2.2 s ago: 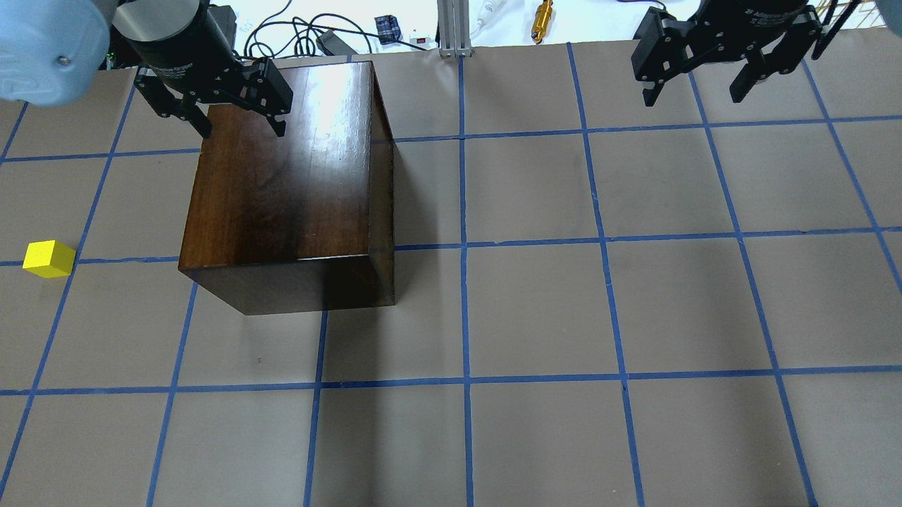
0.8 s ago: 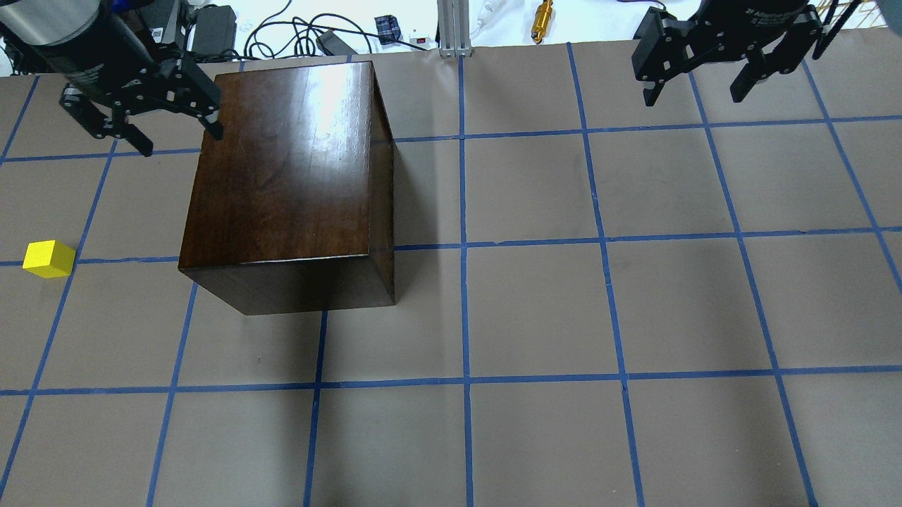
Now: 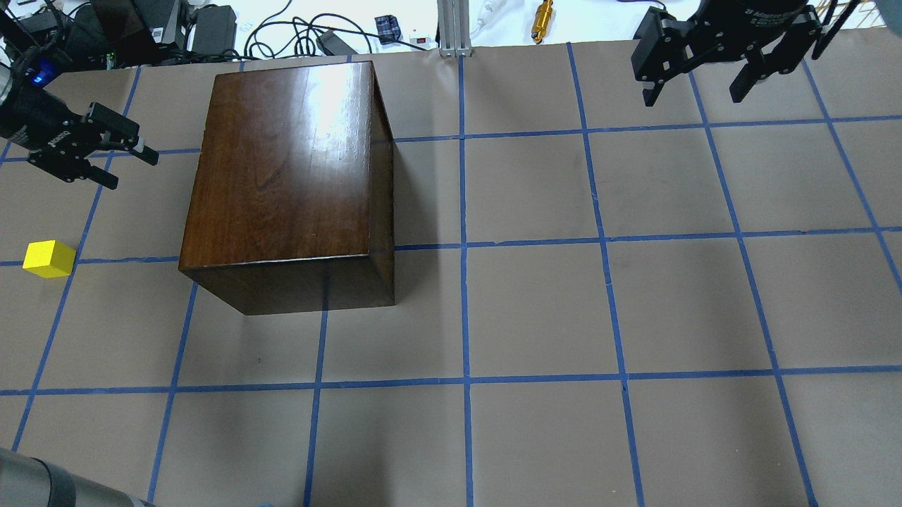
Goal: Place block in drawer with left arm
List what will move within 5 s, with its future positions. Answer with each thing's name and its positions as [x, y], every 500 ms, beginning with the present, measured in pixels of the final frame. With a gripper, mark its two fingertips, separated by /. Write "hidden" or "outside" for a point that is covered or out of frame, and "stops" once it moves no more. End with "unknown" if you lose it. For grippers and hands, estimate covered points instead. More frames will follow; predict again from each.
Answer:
wooden drawer with white handle: [282, 182] [282, 182] [282, 182] [282, 182] [282, 182] [282, 182] [282, 182] [281, 182] [278, 182] [266, 184] [257, 185]
robot's left gripper: [119, 184]/[157, 162] [142, 191]/[178, 171] [161, 192]/[197, 175] [170, 196]/[205, 180] [174, 196]/[209, 182] [177, 199]/[211, 185] [179, 202]/[213, 187] [178, 203]/[212, 188] [168, 205]/[204, 192] [154, 208]/[192, 197] [147, 208]/[186, 196]

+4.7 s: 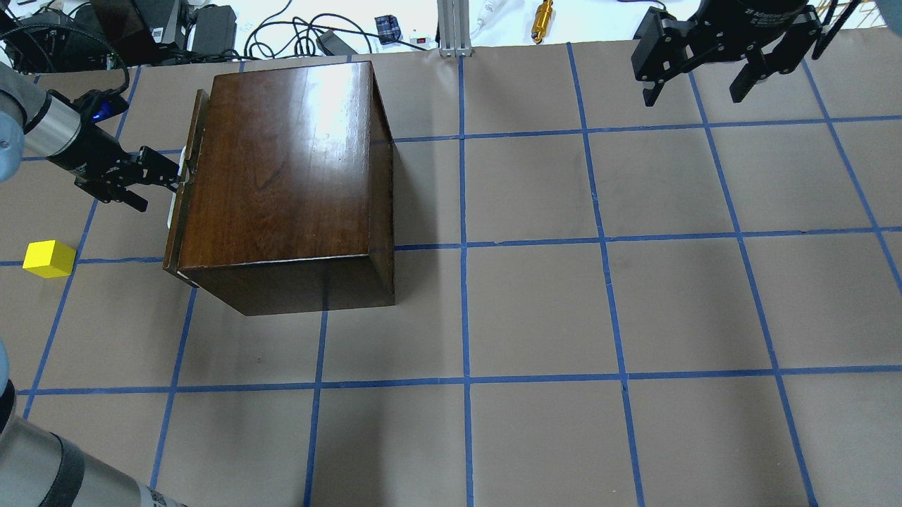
wooden drawer with white handle: [262, 184] [253, 186] [239, 187] [225, 189] [214, 190] [210, 191] stops
robot's left gripper: [150, 208]/[189, 197] [142, 209]/[181, 197] [128, 212]/[167, 199] [110, 217]/[149, 202] [99, 222]/[137, 207] [91, 224]/[129, 209] [84, 219]/[123, 203] [69, 210]/[109, 195] outside/[33, 208] outside/[5, 235] outside/[4, 246]

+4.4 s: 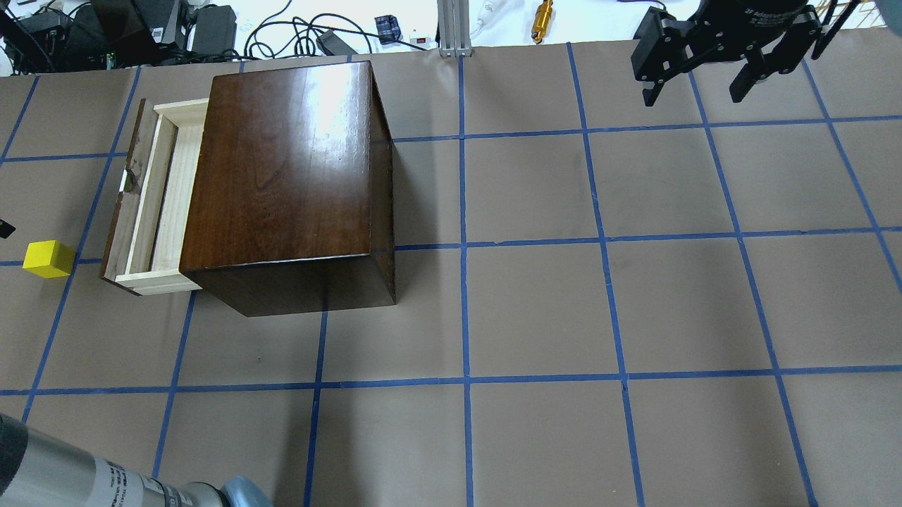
robot's left gripper: outside/[8, 232] outside/[2, 245] [29, 210]/[22, 254] [32, 227]/[22, 270] [42, 240]/[33, 283] [50, 239]/[42, 281] [55, 244]/[47, 282] [57, 244]/[50, 282] [60, 250]/[54, 281] [58, 253]/[54, 277] [51, 249]/[46, 273]

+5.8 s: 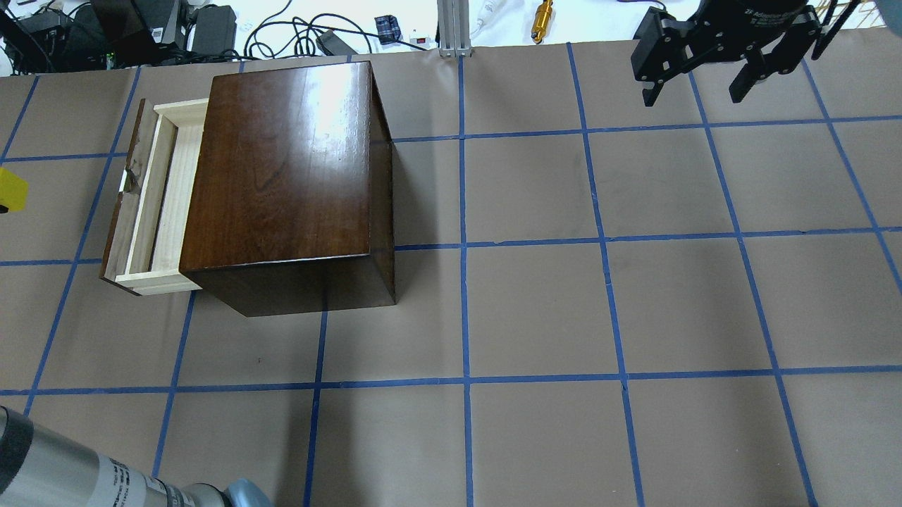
yellow block: [3, 189] [42, 153] [85, 153] [127, 157] [156, 166] [163, 176] [166, 181] [168, 186] [170, 192] stops
robot's left gripper: [12, 182]/[4, 209] [50, 147]/[41, 176] [123, 143]/[114, 171] [157, 151]/[150, 178] [166, 163]/[159, 190] [173, 174]/[166, 200] [174, 175]/[166, 205] [169, 161]/[159, 207] [140, 124]/[143, 172] [156, 96]/[182, 139] [186, 106]/[232, 136]

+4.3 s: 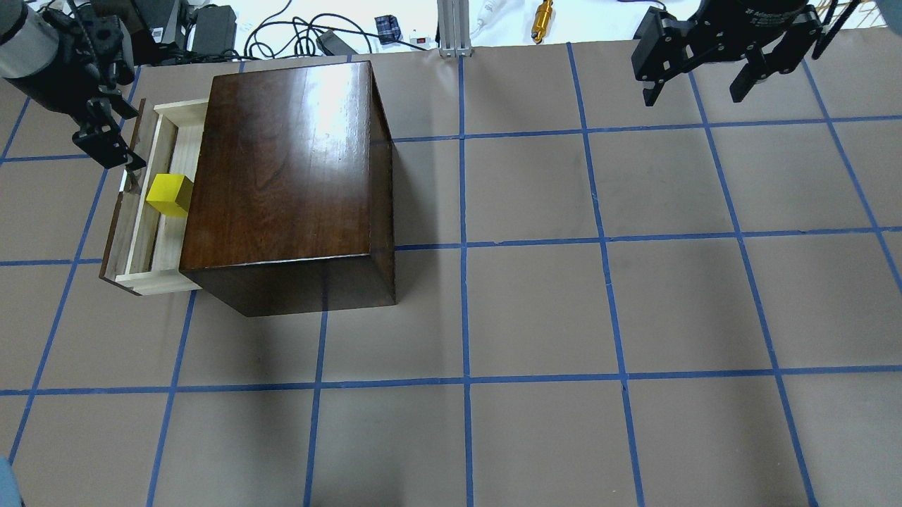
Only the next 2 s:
robot's left gripper: [133, 101]/[149, 146] [178, 103]/[216, 138] [195, 118]/[251, 139] [207, 142]/[273, 147] [202, 143]/[271, 144]

